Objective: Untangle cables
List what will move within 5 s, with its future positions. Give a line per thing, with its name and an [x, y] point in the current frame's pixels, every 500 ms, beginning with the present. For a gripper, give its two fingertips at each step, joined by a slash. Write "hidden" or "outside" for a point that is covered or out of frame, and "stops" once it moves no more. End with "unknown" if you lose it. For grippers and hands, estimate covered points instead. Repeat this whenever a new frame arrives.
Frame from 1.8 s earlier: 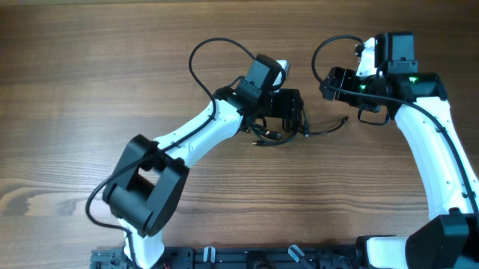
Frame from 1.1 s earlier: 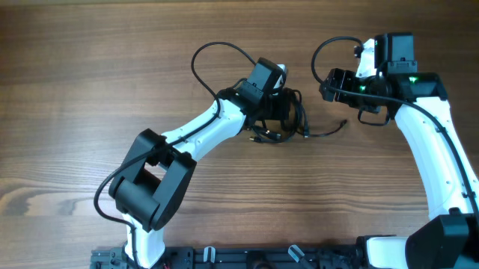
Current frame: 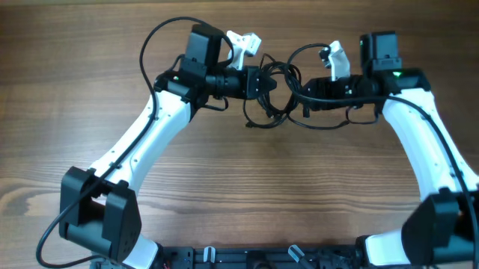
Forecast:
long black cable: [275, 94] [270, 86] [273, 83] [271, 74] [269, 77] [261, 73] [241, 76] [242, 79] [249, 81] [271, 87] [263, 104]
black cable with gold plug: [271, 94] [265, 87] [269, 84] [267, 73] [267, 73] [259, 70] [236, 75] [236, 77] [243, 78] [255, 82] [247, 96]
thin black cable with silver plug: [278, 100] [273, 92] [276, 90] [271, 82] [269, 85] [261, 83] [244, 85] [245, 88] [252, 90] [279, 92] [269, 105]
robot's left gripper: [275, 84]/[275, 84] [267, 77]/[267, 77] [268, 77]/[268, 77] [274, 63]/[274, 63] [279, 59]/[279, 59] [266, 49]/[266, 49] [240, 50]/[240, 50] [238, 50]/[238, 49] [236, 65]/[236, 64] [241, 83]/[241, 83] [236, 77]/[236, 77]
robot's right gripper: [296, 97]/[310, 95] [293, 96]/[295, 96] [302, 80]/[303, 80] [278, 74]/[279, 74] [273, 54]/[279, 54] [296, 52]/[309, 58] [287, 76]/[303, 81] [250, 89]/[266, 92] [267, 86]/[268, 86] [316, 76]/[316, 76] [316, 87]/[330, 87]

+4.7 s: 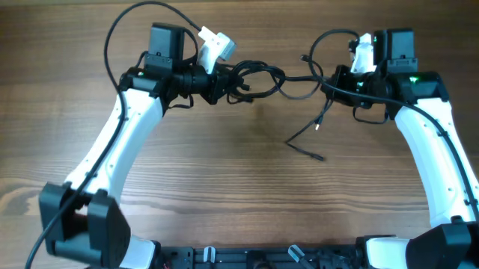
long black cable: [278, 90] [255, 111] [253, 113] [249, 115] [247, 117] [247, 118] [248, 118] [250, 118] [246, 118] [247, 114] [253, 103]
black cable with gold plug: [258, 84] [242, 102] [241, 105] [237, 105] [237, 106] [238, 109] [239, 109] [239, 109] [237, 108] [241, 101] [251, 86]
thin black cable with silver plug: [288, 93] [260, 111] [255, 111] [250, 112] [249, 114] [249, 115] [250, 115] [250, 115] [247, 115] [250, 105] [263, 83]
robot's left gripper: [241, 80]/[241, 80] [234, 86]/[234, 86] [234, 86]/[234, 86] [233, 86]/[233, 86] [231, 90]/[232, 90] [234, 91]/[234, 91] [235, 91]/[235, 91] [235, 91]/[235, 91] [231, 91]/[231, 91] [205, 93]/[205, 93] [196, 90]/[196, 90]
robot's right gripper: [325, 88]/[325, 88] [314, 77]/[330, 77] [244, 73]/[256, 79] [238, 73]/[248, 79] [240, 85]/[251, 79] [239, 92]/[249, 80] [242, 91]/[253, 76] [243, 91]/[251, 80] [248, 89]/[249, 87] [255, 94]/[257, 92] [352, 52]/[352, 52]

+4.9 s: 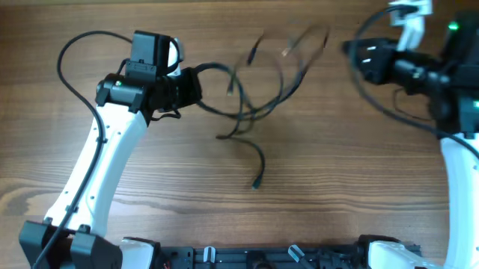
long black cable: [254, 105] [247, 90] [258, 130] [256, 139] [254, 140] [254, 139] [253, 138] [247, 117] [240, 91] [232, 65] [230, 58]
black cable with gold plug: [253, 88] [241, 73] [249, 133] [245, 147] [243, 148] [243, 148] [243, 148] [240, 141] [236, 133] [233, 125] [232, 123]
thin black cable with silver plug: [266, 84] [249, 79] [265, 129] [266, 139] [265, 139] [265, 139] [265, 138] [265, 133] [265, 126] [265, 119] [265, 118]
robot's left gripper: [198, 90]/[199, 90] [227, 59]/[227, 59] [238, 112]/[238, 112] [204, 111]/[229, 109] [213, 102]/[235, 106] [222, 115]/[235, 122] [228, 123]/[228, 124] [236, 30]/[236, 30] outside outside outside
robot's right gripper: [348, 47]/[348, 47] [321, 68]/[324, 69] [324, 66]/[330, 66] [325, 67]/[334, 67] [325, 67]/[336, 67] [326, 68]/[337, 68] [327, 69]/[338, 68] [327, 66]/[338, 66] [326, 65]/[337, 65] [302, 69]/[311, 64] [292, 74]/[302, 67]

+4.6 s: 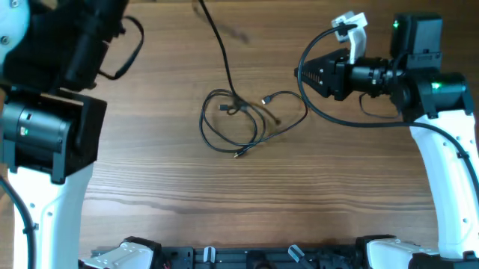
long black cable: [231, 60] [230, 57] [229, 55] [231, 50] [236, 45] [245, 51] [252, 63] [261, 71] [276, 79] [280, 75] [287, 78]
robot's left gripper: outside outside outside outside outside [191, 9]/[191, 9] [220, 54]/[220, 54] [243, 72]/[243, 72] [259, 62]/[259, 62] [267, 60]/[267, 60] [266, 60]/[266, 60]
robot's right gripper: [295, 72]/[304, 66] [288, 77]/[298, 70] [255, 101]/[268, 95] [233, 109]/[239, 105] [261, 115]/[262, 115] [272, 76]/[272, 76] [270, 63]/[270, 62] [269, 65]/[270, 64] [284, 79]/[287, 77] [281, 64]/[289, 63] [283, 47]/[295, 50]

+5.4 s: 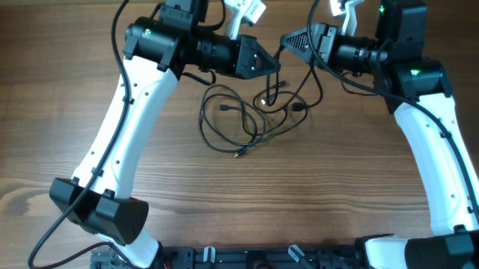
long black cable: [292, 81] [286, 71] [295, 63] [328, 43] [436, 43] [472, 78] [463, 86] [459, 88] [456, 86] [454, 83] [452, 81]
robot's left gripper: [279, 67]/[279, 67] [268, 65]/[280, 67] [195, 50]/[228, 47] [183, 56]/[217, 50] [184, 57]/[218, 51] [201, 61]/[235, 58] [218, 66]/[253, 67] [220, 66]/[255, 68] [216, 66]/[252, 67] [181, 88]/[222, 80] [195, 122]/[222, 110]
robot's right gripper: [282, 40]/[293, 47] [281, 42]/[282, 43] [283, 34]/[283, 34] outside outside outside [478, 40]/outside [468, 27]/outside outside [375, 32]/[401, 46] [336, 39]/[365, 46]

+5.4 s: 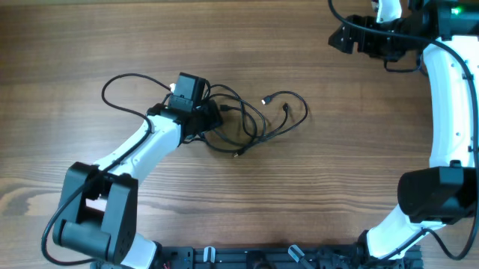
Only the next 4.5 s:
black cable with gold plug: [232, 123] [232, 123] [240, 97] [222, 79] [213, 71] [211, 62] [201, 52] [191, 44] [177, 41] [161, 39]
thin black cable with silver plug: [265, 118] [265, 118] [248, 120] [226, 128] [215, 126] [213, 119] [213, 114] [213, 106] [217, 99] [221, 94]
robot's left gripper: [202, 124]/[220, 116] [212, 122]/[213, 122] [226, 92]/[226, 92] [196, 61]/[196, 61] [201, 64]/[202, 64] [182, 37]/[182, 37] [180, 30]/[181, 30] [156, 17]/[157, 17] [96, 15]/[96, 15] [118, 22]/[118, 22]
robot's right gripper: [330, 41]/[359, 48] [329, 43]/[359, 49] [329, 43]/[359, 49] [329, 44]/[359, 50] [300, 56]/[327, 54] [258, 80]/[281, 67] [244, 90]/[257, 78] [260, 72]/[260, 71] [273, 76]/[274, 76] [260, 53]/[261, 53]

